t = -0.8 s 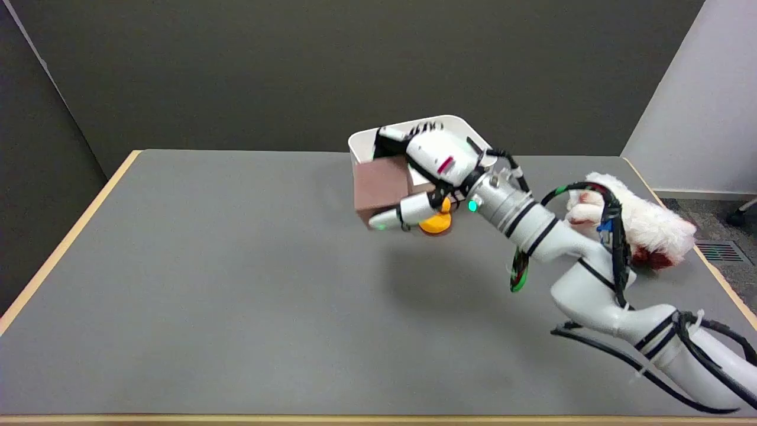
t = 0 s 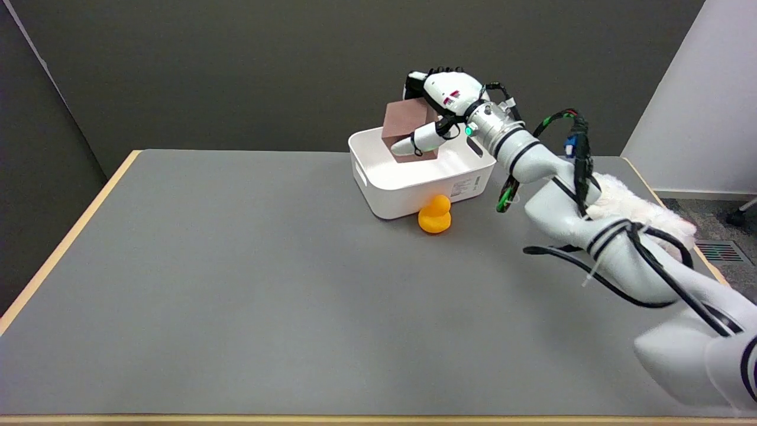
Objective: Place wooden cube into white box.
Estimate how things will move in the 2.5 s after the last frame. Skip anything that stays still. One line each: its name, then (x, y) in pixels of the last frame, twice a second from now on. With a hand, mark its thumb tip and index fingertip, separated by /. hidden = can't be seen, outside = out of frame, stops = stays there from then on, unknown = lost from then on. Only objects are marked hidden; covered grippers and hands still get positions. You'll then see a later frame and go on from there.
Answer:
reddish-brown wooden cube: (410, 129) (433, 156) (447, 166) (446, 147) (438, 163) (438, 162)
five-fingered robot hand: (394, 150)/(405, 101) (415, 168)/(432, 129) (429, 178)/(447, 142) (433, 148)/(445, 114) (432, 117)/(445, 82) (448, 106)/(461, 71)

